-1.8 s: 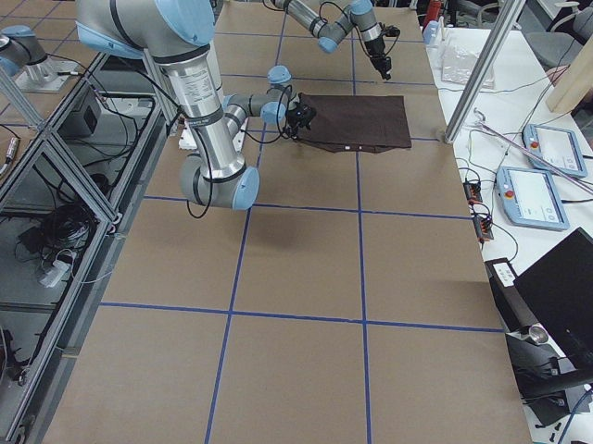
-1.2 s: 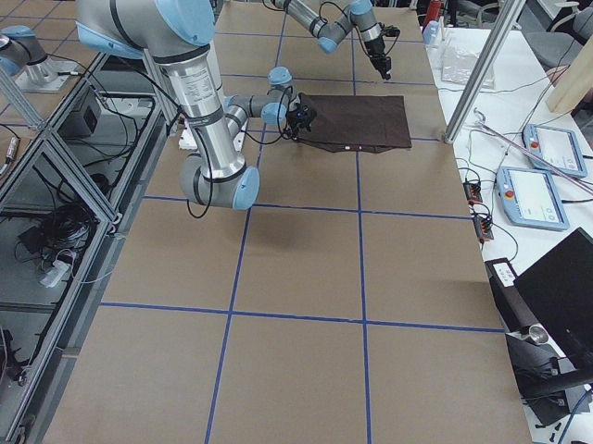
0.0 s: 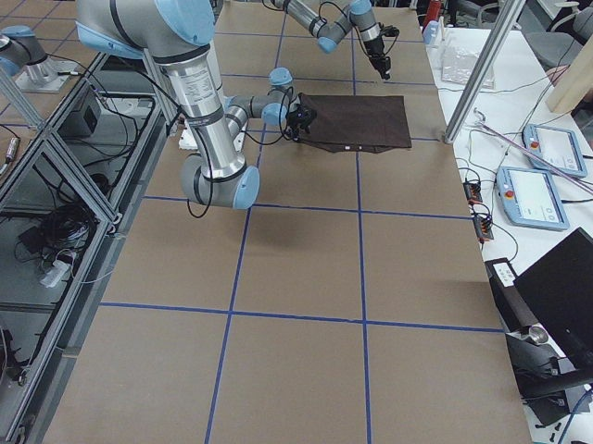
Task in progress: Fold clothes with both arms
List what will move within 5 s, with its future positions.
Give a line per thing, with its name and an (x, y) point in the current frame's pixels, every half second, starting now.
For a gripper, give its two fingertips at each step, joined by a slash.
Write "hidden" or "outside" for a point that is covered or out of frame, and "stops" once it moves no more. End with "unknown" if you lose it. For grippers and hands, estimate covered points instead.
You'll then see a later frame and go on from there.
dark brown shirt: (352, 122) (352, 122) (343, 125) (329, 131) (324, 132) (323, 132) (323, 132) (323, 132) (321, 132) (316, 132) (312, 132)
robot's left gripper: (383, 79)/(387, 80) (382, 77)/(385, 78) (379, 75)/(382, 75) (343, 78)/(346, 79) (294, 89)/(297, 90) (273, 99)/(276, 101) (267, 105)/(271, 108) (267, 103)/(271, 107) (266, 104)/(269, 108) (268, 105)/(269, 105) (262, 85)/(262, 85)
robot's right gripper: (307, 134)/(299, 142) (304, 138)/(303, 139) (298, 137)/(297, 138) (277, 134)/(277, 135) (272, 136)/(271, 137) (271, 136)/(271, 137) (271, 135)/(271, 136) (271, 135)/(271, 136) (271, 135)/(271, 136) (271, 135)/(271, 136) (266, 130)/(266, 131)

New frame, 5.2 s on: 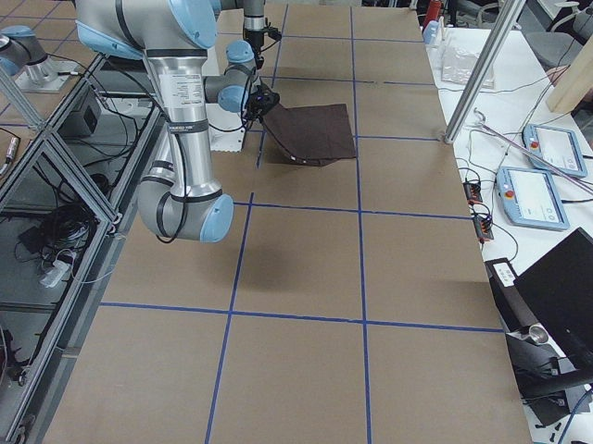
dark brown shirt: (310, 132) (315, 134) (320, 136) (324, 137) stops
robot's left gripper: (256, 80)/(256, 80) (276, 78)/(276, 78) (306, 83)/(306, 83) (340, 95)/(340, 95) (365, 83)/(369, 89) (358, 82)/(365, 87) (344, 94)/(353, 100) (344, 101)/(349, 105) (338, 107)/(341, 110) (336, 110)/(336, 110) (335, 97)/(335, 97)
robot's right gripper: (262, 123)/(261, 124) (274, 110)/(274, 110) (305, 113)/(305, 113) (346, 125)/(345, 126) (386, 129)/(377, 142) (391, 129)/(380, 146) (387, 134)/(376, 151) stops

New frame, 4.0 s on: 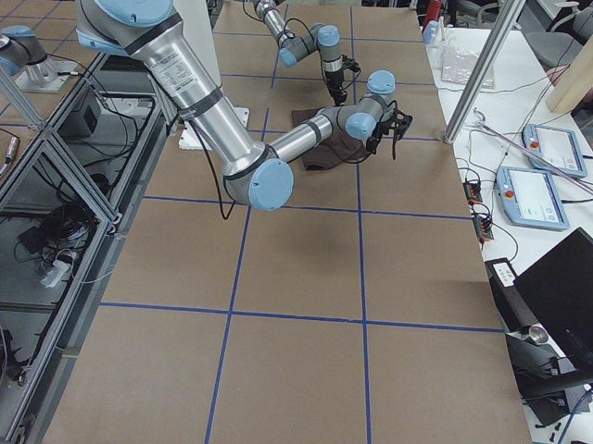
robot's left gripper: (338, 107)/(341, 110) (336, 110)/(336, 110) (335, 97)/(335, 97) (335, 96)/(336, 96) (338, 85)/(345, 92) (332, 93)/(338, 98) (329, 106)/(329, 107) (346, 105)/(346, 105) (351, 104)/(351, 104) (363, 85)/(363, 85) (358, 72)/(359, 73)
robot's right gripper: (385, 136)/(374, 153) (385, 135)/(374, 152) (385, 135)/(373, 153) (384, 136)/(373, 153) (384, 135)/(373, 152) (384, 134)/(372, 152) (383, 135)/(372, 152) (381, 136)/(369, 153) (377, 137)/(365, 154) (374, 133)/(362, 150) (369, 122)/(359, 138)

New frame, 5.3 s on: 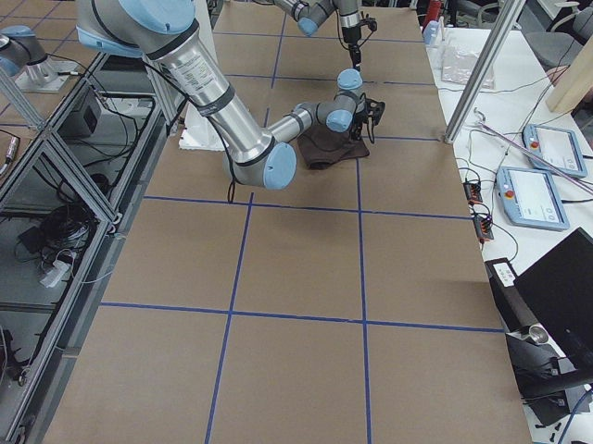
robot's right gripper: (366, 124)/(359, 140) (364, 124)/(362, 139) (365, 125)/(365, 139) (364, 129)/(365, 142) (362, 131)/(363, 142) (361, 135)/(361, 141) (360, 139)/(360, 139) (365, 136)/(365, 136) (370, 141)/(370, 141) (370, 144)/(371, 147) (373, 149)/(375, 166)

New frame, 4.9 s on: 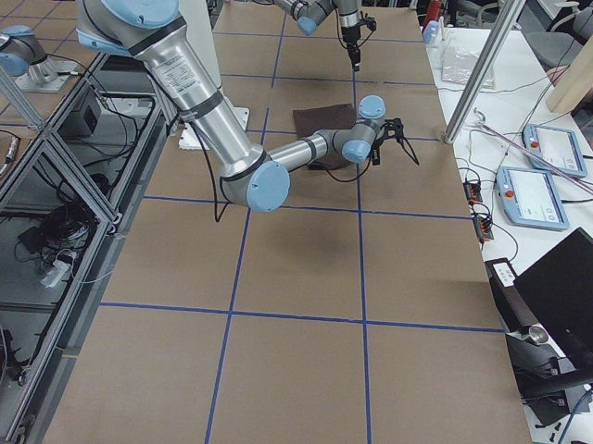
robot's left gripper: (354, 69)/(356, 72) (355, 62)/(356, 65) (369, 29)/(367, 33) outside/(373, 6) outside outside outside outside outside outside outside
robot's right gripper: (373, 147)/(375, 162) (383, 177)/(384, 200) (395, 224)/(398, 249) (393, 259)/(399, 289) (370, 276)/(376, 308) (354, 272)/(358, 303) (343, 273)/(348, 303) (337, 275)/(341, 305) (338, 273)/(342, 304) (338, 269)/(343, 299) (339, 266)/(344, 296)

